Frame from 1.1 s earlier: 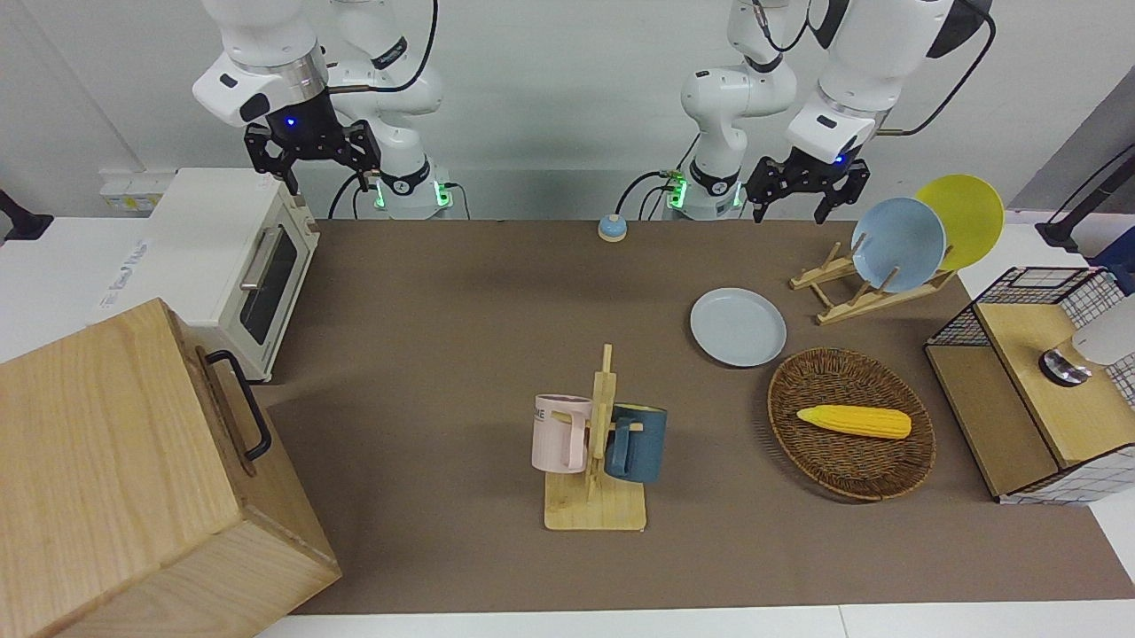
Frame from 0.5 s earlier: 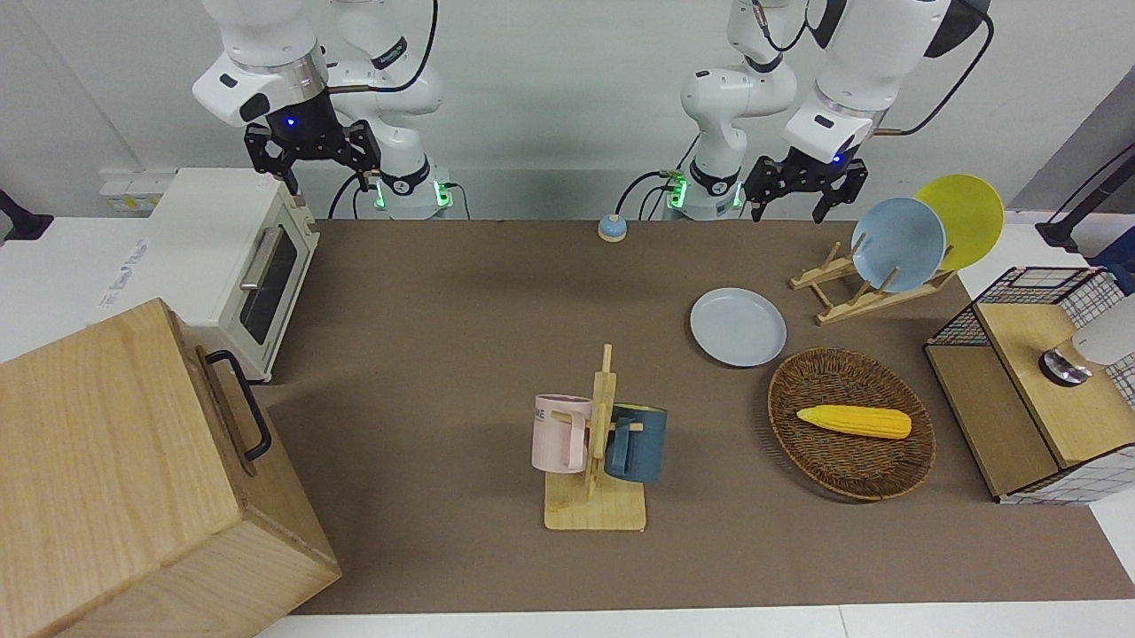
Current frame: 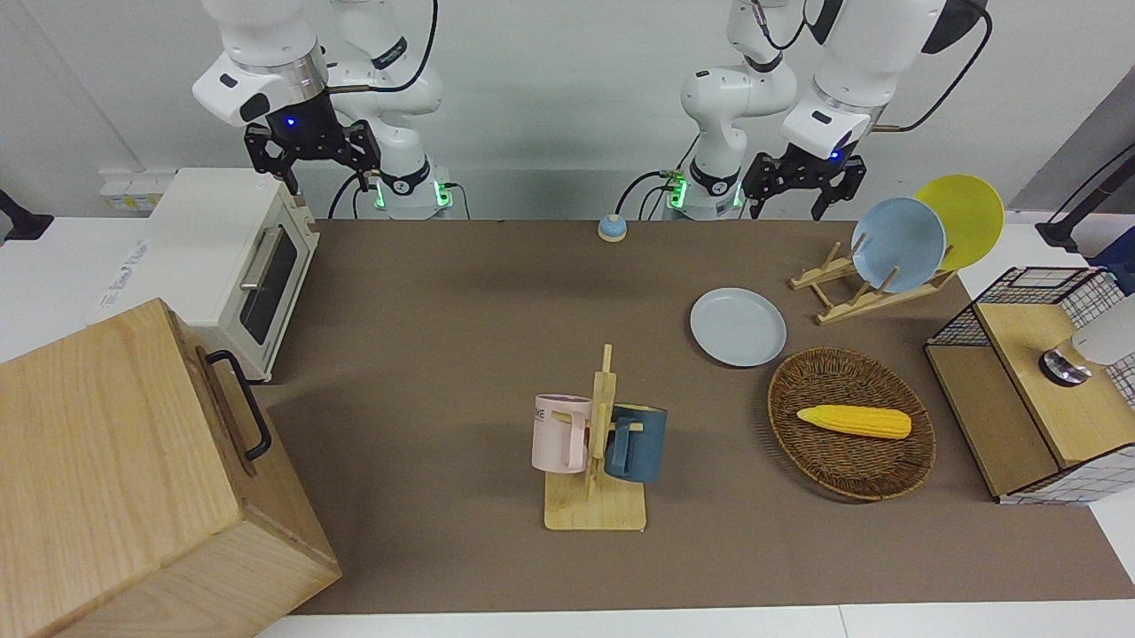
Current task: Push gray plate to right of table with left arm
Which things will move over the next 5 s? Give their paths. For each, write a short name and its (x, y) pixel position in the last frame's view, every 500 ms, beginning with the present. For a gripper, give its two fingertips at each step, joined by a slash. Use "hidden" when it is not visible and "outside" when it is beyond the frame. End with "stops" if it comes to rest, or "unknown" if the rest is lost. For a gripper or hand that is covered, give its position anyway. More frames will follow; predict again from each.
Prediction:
gray plate: (738, 326) (738, 326) (738, 326) (738, 326) (738, 326) (738, 326) (735, 323) (718, 318) (678, 316) (639, 314) (595, 310)
robot's left gripper: (756, 215)/(812, 215) (757, 216)/(813, 216) (756, 227)/(808, 226) (752, 260)/(800, 257) (757, 282)/(800, 279) (753, 302)/(793, 301) (749, 311)/(777, 311) (760, 313)/(766, 313) (736, 315)/(742, 315) (677, 311)/(682, 311) (625, 301)/(630, 300)

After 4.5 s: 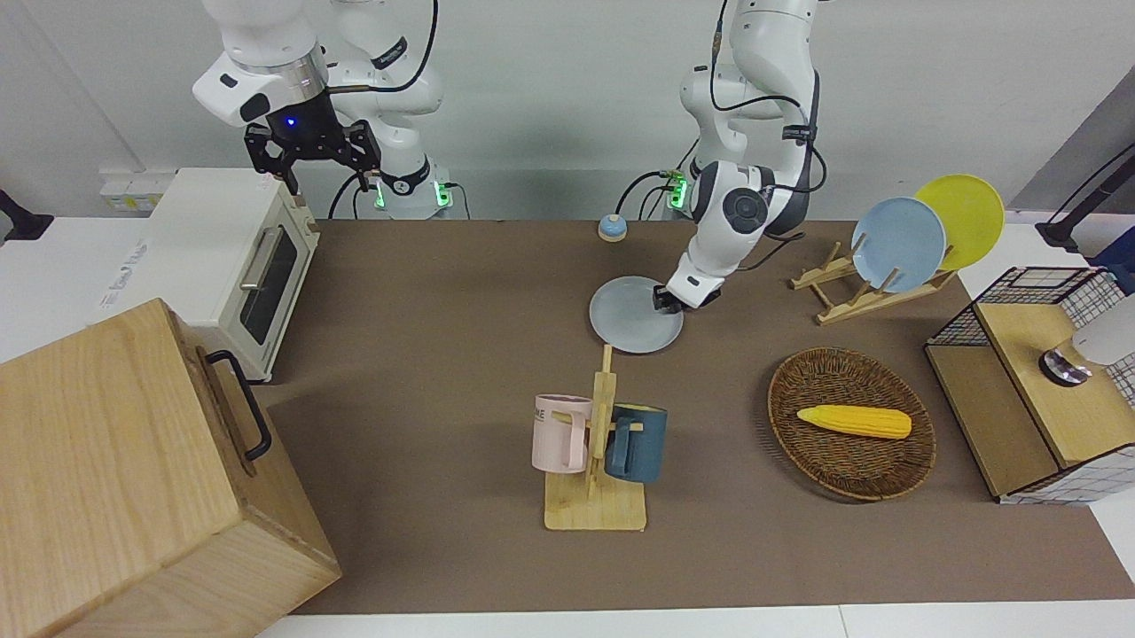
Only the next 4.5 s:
gray plate: (637, 314) (592, 310) (547, 306) (503, 303) (476, 309) (466, 312) stops
robot's left gripper: (673, 311)/(679, 311) (622, 300)/(627, 300) (581, 290)/(586, 289) (539, 297)/(544, 297) (512, 304)/(516, 304) (499, 304)/(523, 303) (498, 300)/(538, 298) (550, 284)/(596, 283) (635, 283)/(683, 282) (702, 271)/(754, 273)

